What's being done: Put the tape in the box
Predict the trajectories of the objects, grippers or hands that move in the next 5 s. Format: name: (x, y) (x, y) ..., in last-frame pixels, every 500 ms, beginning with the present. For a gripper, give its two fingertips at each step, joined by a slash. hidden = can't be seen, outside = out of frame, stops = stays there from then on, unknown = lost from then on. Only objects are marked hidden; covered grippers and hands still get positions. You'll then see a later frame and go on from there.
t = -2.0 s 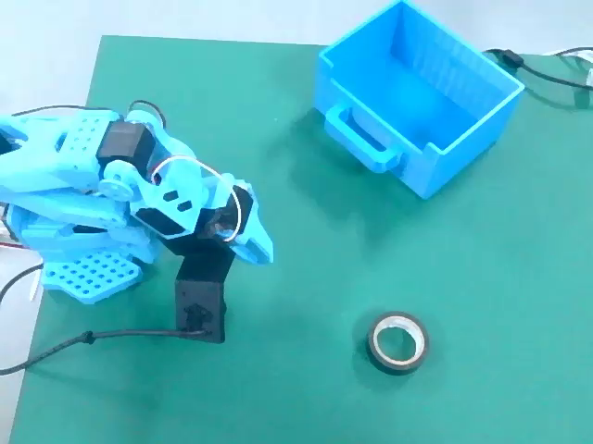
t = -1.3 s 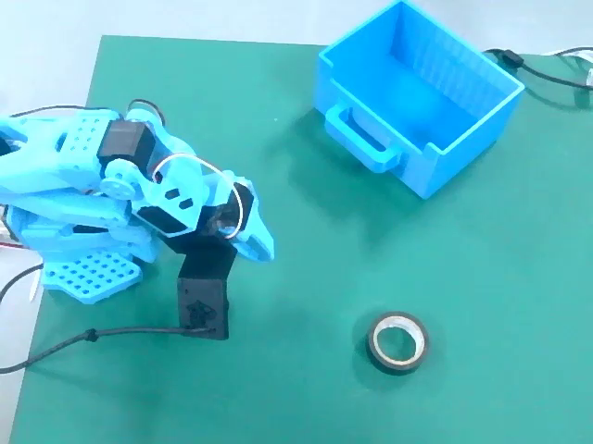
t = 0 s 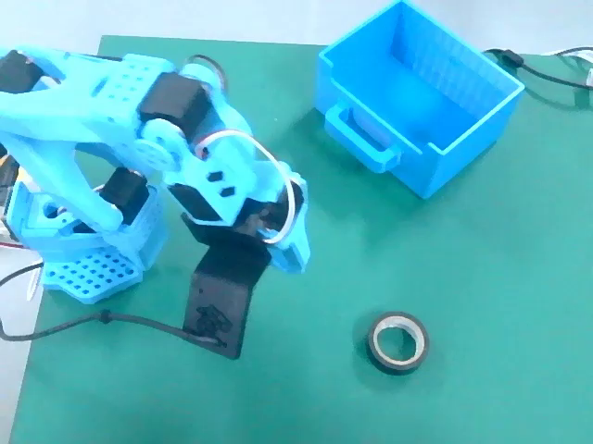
black tape roll: (397, 343) (397, 343) (397, 343) (397, 343) (397, 343) (397, 343) (397, 343) (373, 335) (393, 291) (412, 246) (436, 145)
gripper: (296, 271)/(296, 271) (318, 301)/(331, 306) (337, 326)/(366, 337) (338, 325)/(367, 335) (345, 325)/(379, 334) (343, 332)/(376, 340) (341, 333)/(373, 340) (338, 333)/(341, 334) (338, 337)/(341, 337) (371, 293)/(374, 293) (420, 146)/(423, 144)

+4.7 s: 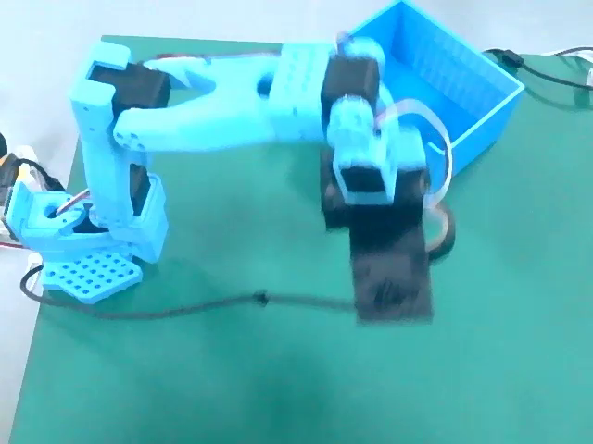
black tape roll: (420, 228) (448, 89) (458, 54) (457, 68) (447, 63) (435, 54) (422, 91) (425, 104) stops
gripper: (385, 241)/(388, 241) (423, 96)/(425, 95) (432, 63)/(435, 62) (437, 80)/(439, 78) (422, 73)/(424, 72) (412, 64)/(413, 63) (415, 69)/(443, 52) (424, 84)/(453, 68) (427, 81)/(461, 64) (363, 75)/(399, 54) (286, 118)/(316, 100)

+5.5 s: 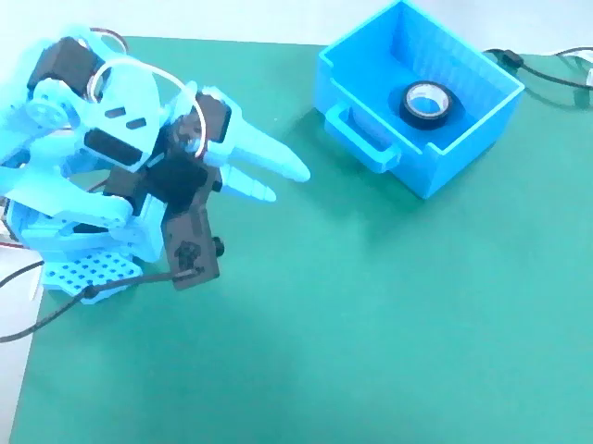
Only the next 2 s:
gripper: (281, 198)/(306, 183) (282, 232)/(307, 221) (282, 255)/(292, 252) (282, 256)/(283, 255) (281, 256)/(282, 255)

